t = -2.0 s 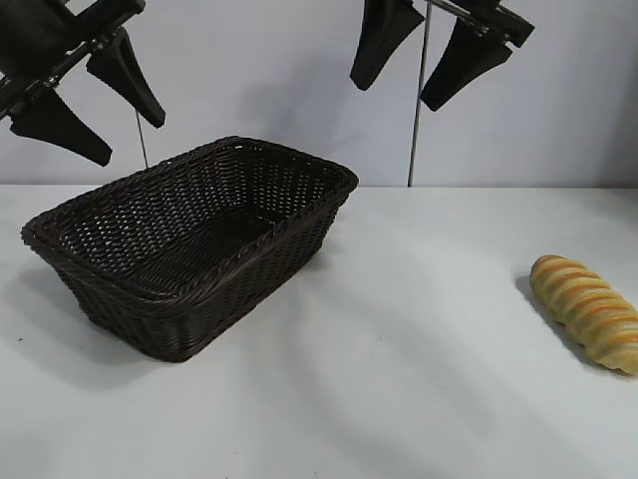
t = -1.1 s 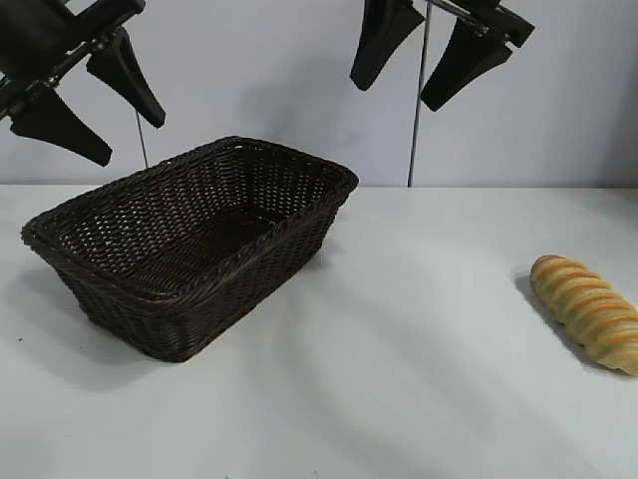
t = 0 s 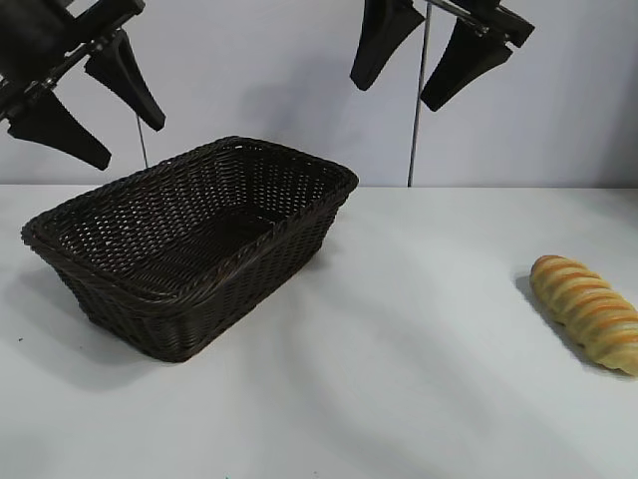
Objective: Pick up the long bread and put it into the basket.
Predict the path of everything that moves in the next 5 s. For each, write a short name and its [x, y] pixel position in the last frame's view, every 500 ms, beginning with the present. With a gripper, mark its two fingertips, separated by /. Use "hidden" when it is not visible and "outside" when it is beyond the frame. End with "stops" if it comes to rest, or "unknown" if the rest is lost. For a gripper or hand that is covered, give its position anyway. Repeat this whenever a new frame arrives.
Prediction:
dark wicker basket: [189, 246] [189, 246] [189, 246] [189, 246] [189, 246] [189, 246] [189, 246] [189, 246] [197, 243] [213, 236] [228, 229]
left gripper: [106, 166]/[161, 127] [75, 182]/[138, 141] [5, 198]/[78, 145] [7, 224]/[72, 168] [20, 257]/[84, 203] [33, 278]/[96, 226] [35, 273]/[95, 221] [50, 299]/[106, 247] [73, 315]/[122, 270] [85, 291]/[119, 259] [97, 267]/[117, 248]

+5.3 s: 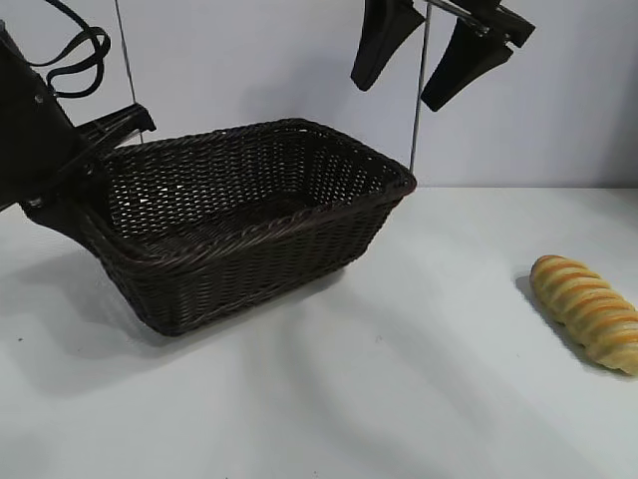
dark wicker basket: [237, 225] [232, 232] [227, 239] [256, 264] [261, 267] stops
left gripper: [104, 253]/[116, 242] [99, 248]/[112, 238] [95, 242]/[108, 234] [132, 254]/[145, 246] [139, 263]/[153, 256] [125, 267]/[173, 247] [123, 224]/[180, 194] [121, 179]/[188, 139] [119, 134]/[195, 84] [119, 130]/[195, 79] [119, 128]/[195, 78]
right gripper: [360, 87]/[430, 107] [360, 87]/[430, 107] [360, 87]/[430, 107] [360, 87]/[430, 107] [360, 87]/[430, 107] [360, 87]/[430, 107] [360, 87]/[430, 107] [360, 87]/[430, 107] [360, 87]/[431, 108] [393, 105]/[464, 117] [477, 160]/[552, 166]

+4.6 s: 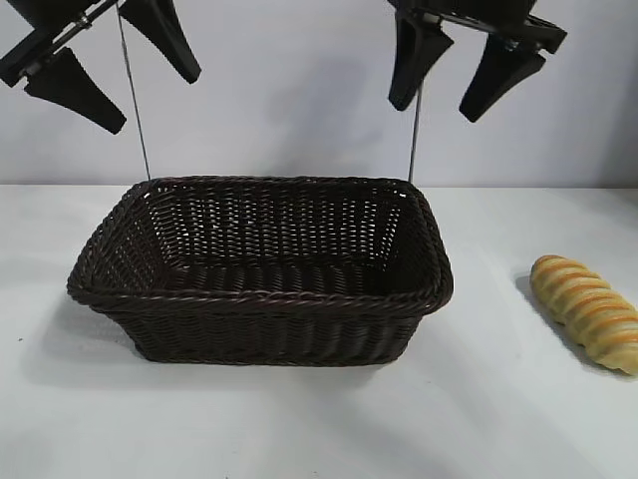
long striped bread: [589, 313] [589, 313] [589, 313] [589, 313] [589, 313] [589, 313] [591, 314] [591, 305] [566, 193] [556, 129] [459, 134]
right gripper: [398, 108]/[469, 119] [488, 167]/[563, 172] [533, 199]/[611, 198] [544, 223]/[623, 219] [550, 287]/[630, 280] [558, 306]/[624, 299] [573, 307]/[612, 297] [574, 298]/[612, 288] [545, 183]/[585, 177] [535, 120]/[576, 114] [438, 125]/[478, 117]

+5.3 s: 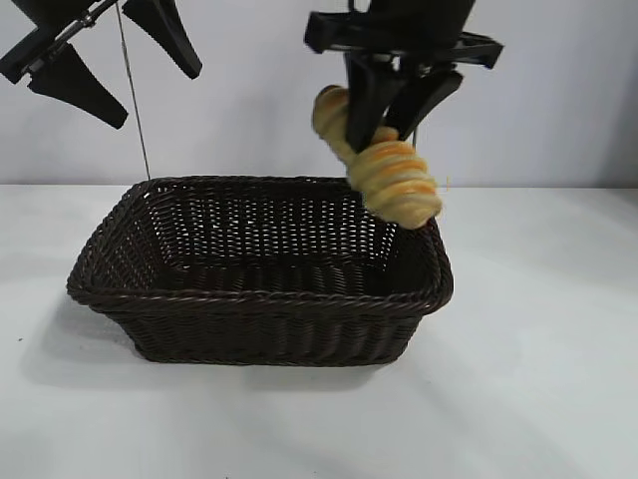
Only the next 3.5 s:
long striped bread: [377, 159] [319, 220] [304, 259] [296, 274] stops
right gripper: [356, 150]/[396, 140] [297, 214]/[341, 203] [300, 204]/[358, 197] [330, 147]/[394, 149] [369, 86]/[432, 101] [375, 78]/[439, 95] [378, 82]/[442, 99] [380, 85]/[445, 102]

